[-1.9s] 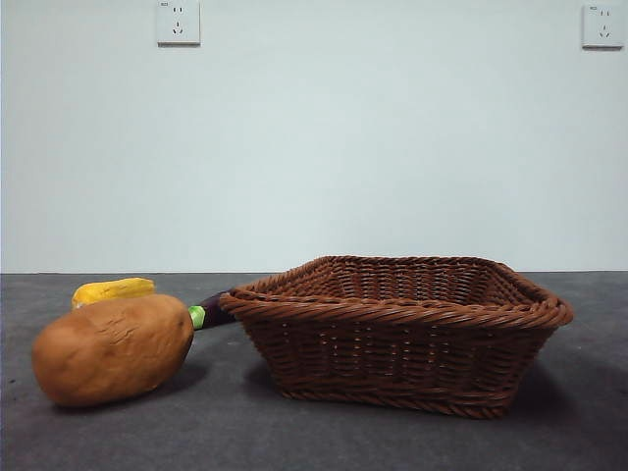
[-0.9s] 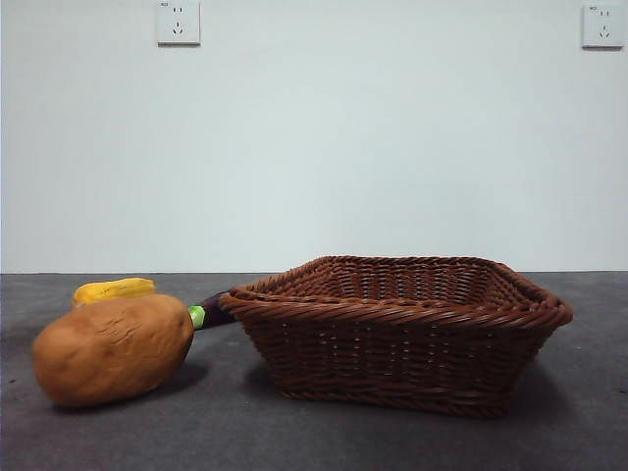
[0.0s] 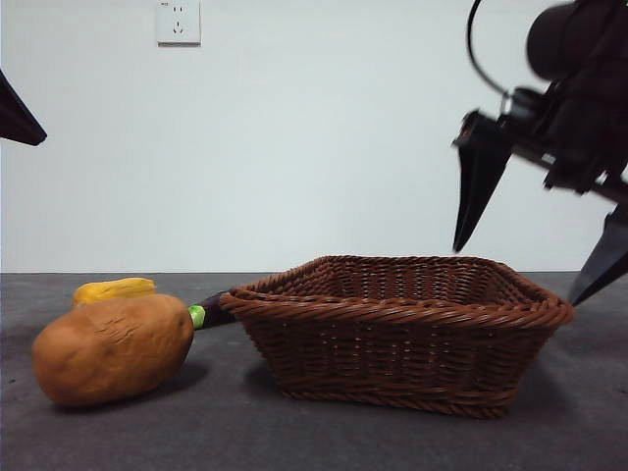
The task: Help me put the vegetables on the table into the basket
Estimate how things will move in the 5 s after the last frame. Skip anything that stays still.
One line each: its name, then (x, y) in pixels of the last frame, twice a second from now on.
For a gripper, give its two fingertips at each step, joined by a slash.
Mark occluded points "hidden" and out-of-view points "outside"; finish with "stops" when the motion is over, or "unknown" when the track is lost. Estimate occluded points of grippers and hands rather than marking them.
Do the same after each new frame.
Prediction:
brown wicker basket: (396, 334) (397, 333) (442, 286) (494, 213) (525, 170) (526, 173) (540, 183) (501, 169) (512, 191) (530, 208) (526, 210)
yellow corn cob: (114, 293) (114, 293) (114, 293) (114, 293) (114, 293) (117, 289) (200, 143) (336, 112) (419, 160) (419, 194) (418, 194)
left gripper: outside outside outside outside (78, 296)/(144, 293) (101, 293)/(131, 296) (182, 149)/(215, 135) (318, 127)/(363, 113) (372, 149)/(458, 80) outside (77, 265)/(147, 283)
right gripper: (456, 251)/(569, 304) (481, 307)/(542, 323) (500, 270)/(517, 273) (568, 194)/(584, 196) (608, 149)/(624, 150) (609, 151)/(624, 152) (613, 159)/(626, 160) (580, 149)/(597, 150) (575, 166)/(593, 168) (585, 183)/(603, 185) (587, 183)/(604, 185)

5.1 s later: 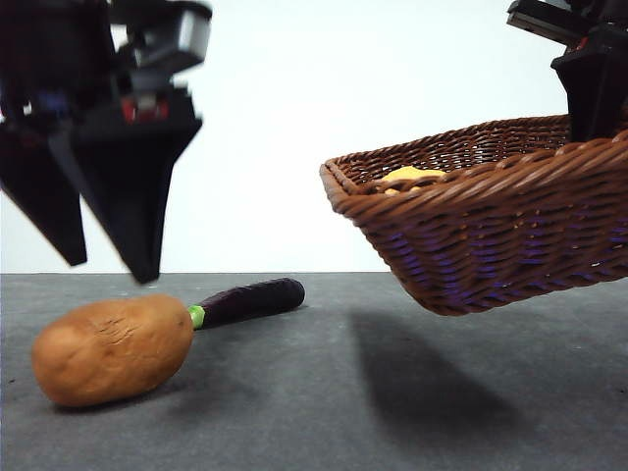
brown wicker basket: (525, 210) (526, 211) (519, 209) (503, 203) (503, 203) (515, 219) (531, 206) (534, 208) (531, 200) (512, 149) (519, 164)
yellow corn cob: (418, 193) (420, 194) (415, 193) (402, 190) (402, 192) (425, 208) (455, 201) (457, 204) (453, 196) (429, 150) (439, 163)
brown potato: (113, 350) (111, 350) (190, 198) (349, 19) (411, 139) (469, 162) (497, 159) (504, 160) (501, 154) (478, 115) (487, 133)
purple eggplant: (241, 303) (241, 303) (241, 303) (241, 303) (241, 303) (241, 303) (241, 303) (245, 269) (292, 67) (390, 23) (416, 107)
left gripper: (77, 265)/(147, 283) (82, 344)/(142, 375) (171, 219)/(230, 221) (348, 60)/(395, 9) (356, 150)/(444, 68) (180, 140)/(254, 119) (207, 294)/(264, 294) (235, 278)/(257, 279) (290, 93)/(313, 69) (388, 57)/(424, 24) (376, 51)/(443, 3)
right gripper: (587, 183)/(604, 184) (588, 183)/(606, 185) (581, 180)/(599, 182) (563, 173)/(583, 175) (563, 173)/(583, 175) (580, 186)/(599, 188) (610, 177)/(625, 178) (613, 179)/(626, 180) (610, 173)/(624, 174) (590, 140)/(607, 141) (590, 150)/(607, 151)

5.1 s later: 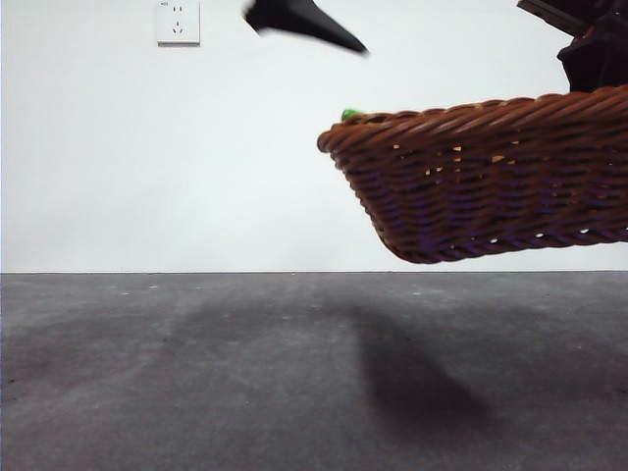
brown wicker basket: (522, 171) (498, 248) (513, 287) (510, 299) stops
yellow corn cob: (444, 170) (432, 247) (452, 279) (451, 288) stops
brown potato: (491, 140) (467, 216) (494, 262) (494, 275) stops
purple eggplant: (417, 132) (417, 210) (450, 254) (451, 266) stops
right gripper: (592, 154)/(608, 155) (550, 229)/(564, 231) (549, 279)/(567, 283) (542, 234)/(623, 255) outside outside outside outside outside outside outside

